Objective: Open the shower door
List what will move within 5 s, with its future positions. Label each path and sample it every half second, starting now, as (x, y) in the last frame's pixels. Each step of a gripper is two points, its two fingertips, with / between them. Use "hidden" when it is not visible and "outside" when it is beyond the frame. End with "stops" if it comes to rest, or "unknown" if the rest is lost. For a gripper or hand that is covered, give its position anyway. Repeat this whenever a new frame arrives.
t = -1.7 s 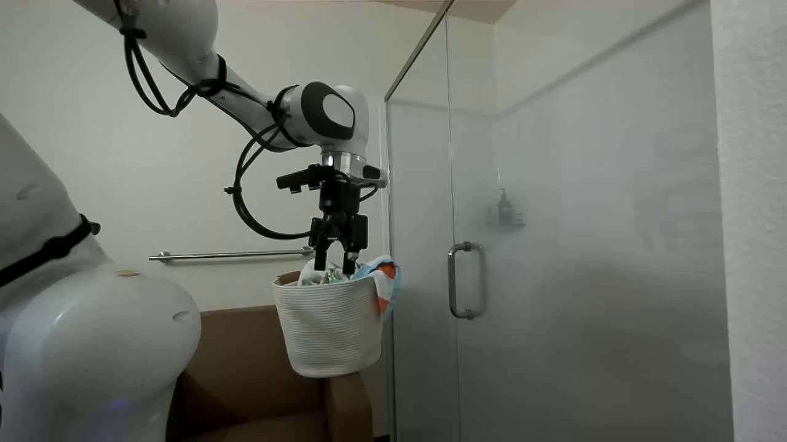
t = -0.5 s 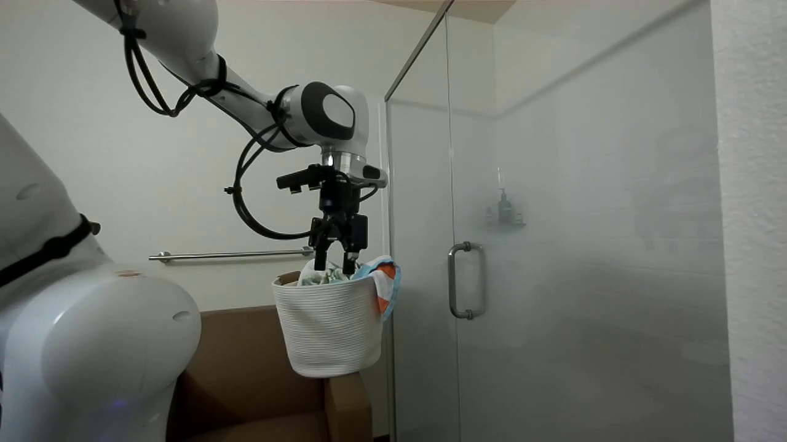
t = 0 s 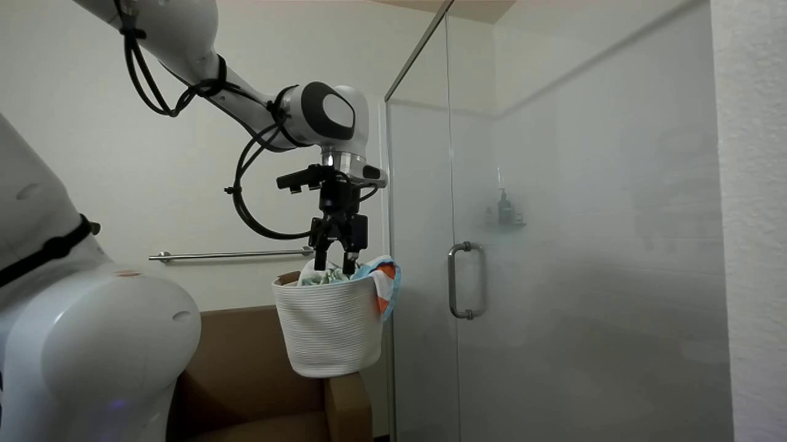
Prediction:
gripper: (348, 274)/(322, 272) (371, 265)/(344, 263) (377, 262)/(351, 262) (377, 262)/(351, 261) (388, 266)/(361, 264) (410, 284)/(380, 277) (411, 283)/(381, 277) (436, 275)/(403, 273) (450, 271)/(417, 269) stops

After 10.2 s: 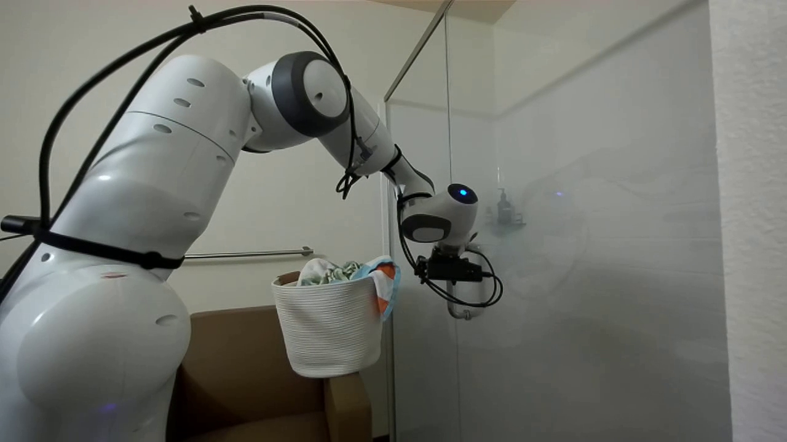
glass shower door: (584, 221) (584, 221) (582, 221) (579, 221) (572, 221) (564, 221) (558, 221) (553, 221) (547, 221) stops
gripper: (452, 284)/(423, 282) (451, 283)/(422, 281) (450, 283)/(421, 282) (445, 283)/(416, 281) (426, 286)/(396, 283) (412, 288)/(382, 285) (401, 290)/(370, 286) (392, 291)/(360, 288) (378, 293)/(345, 289) (365, 294)/(332, 288) (382, 296)/(348, 293)

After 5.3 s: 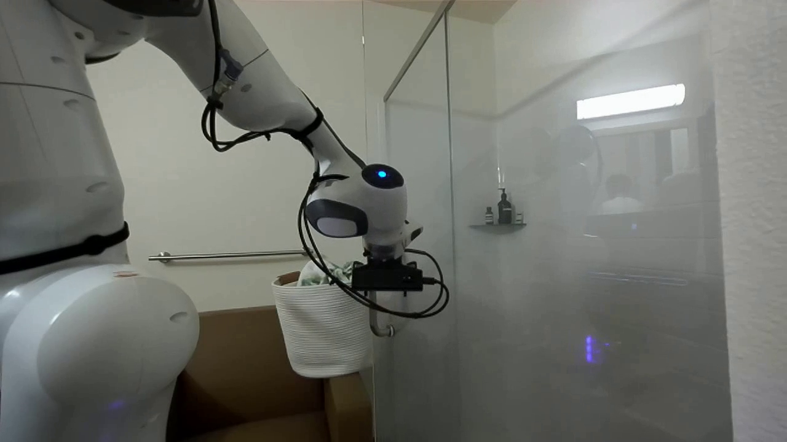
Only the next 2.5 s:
gripper: (403, 294)/(367, 294) (417, 301)/(379, 302) (397, 267)/(358, 272) (365, 246)/(327, 253) (360, 195)/(327, 208) (378, 154)/(348, 172)

